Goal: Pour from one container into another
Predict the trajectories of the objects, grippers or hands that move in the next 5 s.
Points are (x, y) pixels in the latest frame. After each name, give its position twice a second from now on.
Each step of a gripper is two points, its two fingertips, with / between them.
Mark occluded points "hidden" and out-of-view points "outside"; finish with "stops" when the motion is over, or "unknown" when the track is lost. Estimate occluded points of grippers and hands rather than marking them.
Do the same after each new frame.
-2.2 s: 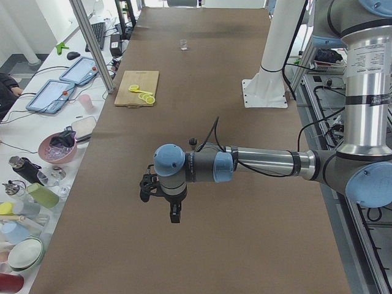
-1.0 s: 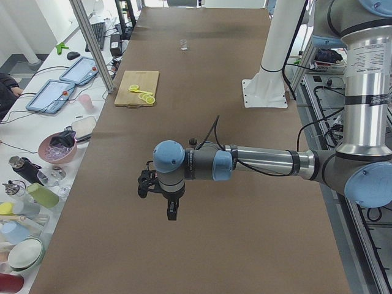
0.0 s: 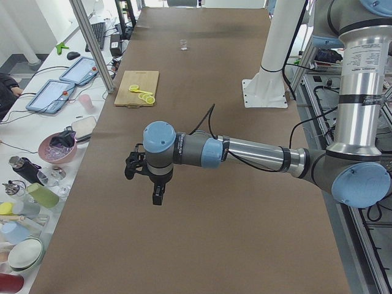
robot's left gripper: (160, 202)/(164, 180) (151, 192)/(156, 171) (149, 187)/(153, 166) (148, 173)/(152, 153) (152, 152)/(156, 133) (155, 132)/(160, 115) (159, 124)/(163, 108) (168, 126)/(172, 110) (173, 130)/(177, 115) (177, 130)/(181, 114) (180, 131)/(184, 116)
robot's right gripper: (200, 6)/(200, 2) (200, 7)/(200, 2) (200, 6)/(199, 2) (200, 6)/(199, 2) (199, 8)/(198, 3) (198, 10)/(196, 5) (196, 13)/(194, 8) (196, 15)/(193, 10) (195, 16)/(192, 11) (195, 17)/(189, 13) (194, 22)/(186, 19)

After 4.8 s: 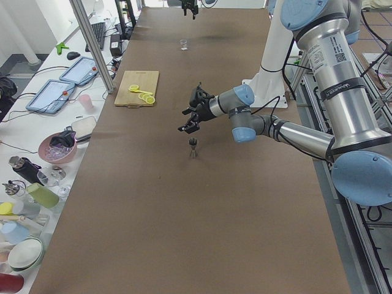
steel jigger: (193, 148) (193, 148) (193, 148) (193, 148) (193, 148) (193, 148) (193, 148) (193, 147) (192, 147) (192, 144) (192, 138)
robot's left gripper: (179, 129)/(183, 114) (183, 137)/(187, 123) (187, 142)/(191, 129) (187, 145)/(190, 132) (186, 148)/(189, 135) (186, 152)/(189, 139) (187, 153)/(189, 141) (187, 154)/(188, 144) (186, 150)/(187, 147) (186, 148)/(187, 145) (186, 141)/(187, 138)
robot's right gripper: (194, 20)/(186, 17) (192, 25)/(186, 21) (191, 29)/(186, 25) (192, 35)/(188, 31) (193, 39)/(188, 35) (191, 39)/(186, 34) (189, 42)/(185, 36) (186, 45)/(182, 40) (188, 45)/(183, 41) (188, 44)/(183, 39) (188, 48)/(183, 43)

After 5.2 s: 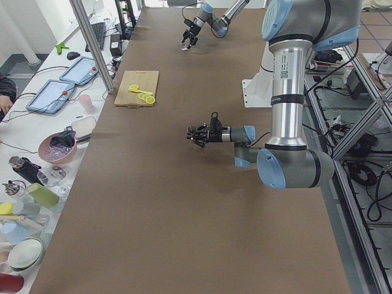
steel jigger: (192, 135) (195, 126) (197, 116) (198, 104) (199, 92) (195, 82) (191, 74) (190, 69) hidden hidden hidden
small clear glass: (184, 45) (184, 45) (184, 45) (184, 45) (184, 45) (182, 42) (181, 41) (182, 41) (187, 41) (191, 40) (194, 40)
robot's left gripper: (187, 137)/(187, 134) (191, 129)/(192, 126) (193, 119)/(195, 117) (193, 104)/(195, 102) (195, 93)/(198, 92) (193, 83)/(195, 82) (187, 76)/(190, 75) (186, 70)/(189, 70) (191, 71)/(194, 71) (193, 66)/(195, 67) (191, 65)/(194, 66)
robot's right gripper: (188, 49)/(182, 44) (187, 51)/(181, 46) (186, 51)/(181, 46) (185, 50)/(182, 47) (184, 49)/(181, 46) (182, 46)/(179, 43) (181, 46)/(177, 43) (184, 45)/(179, 43) (187, 43)/(182, 41) (193, 41)/(187, 39) (196, 44)/(190, 42)

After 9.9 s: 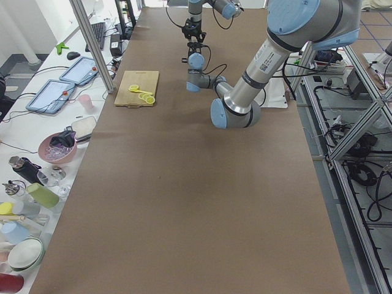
small clear glass: (194, 40) (194, 40) (194, 40) (194, 40) (192, 38) (190, 37) (188, 37) (186, 37) (182, 35) (177, 33) (177, 33)
robot's left gripper: (190, 61)/(193, 62) (191, 61)/(193, 62) (190, 62)/(193, 62) (191, 61)/(193, 62) (191, 61)/(194, 61) (191, 60)/(194, 60) (193, 63)/(196, 64) (194, 68)/(197, 68) (195, 75)/(198, 75) (197, 84)/(200, 84) (196, 95)/(200, 94)
robot's right gripper: (198, 47)/(191, 46) (198, 47)/(191, 46) (197, 48)/(191, 46) (197, 47)/(190, 45) (196, 47)/(189, 45) (193, 43)/(187, 41) (193, 40)/(187, 37) (189, 41)/(183, 38) (185, 42)/(180, 39) (178, 36)/(174, 33) (177, 32)/(175, 29)

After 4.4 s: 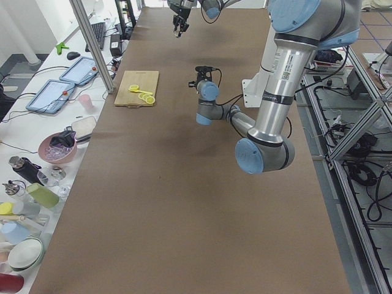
steel jigger: hidden hidden hidden (184, 104) (185, 114) (186, 123) (186, 132) (188, 141) (188, 149) (188, 152) (189, 154)
small clear glass: (178, 32) (177, 33) (176, 34) (176, 35) (178, 39) (181, 43) (184, 47) (186, 48) stops
robot's left gripper: (197, 83)/(200, 83) (197, 93)/(200, 93) (187, 102)/(190, 100) (177, 105)/(179, 103) (173, 113)/(175, 111) (175, 125)/(176, 122) (180, 134)/(182, 131) (182, 144)/(183, 141) (182, 152)/(183, 149) (183, 155)/(183, 152) (183, 157)/(184, 154)
robot's right gripper: (179, 37)/(175, 34) (177, 32)/(175, 28) (175, 35)/(173, 31) (175, 40)/(174, 37) (178, 47)/(176, 43) (181, 50)/(179, 46) (183, 50)/(181, 47) (186, 52)/(183, 49) (187, 52)/(184, 49) (187, 53)/(185, 50) (189, 52)/(185, 46)

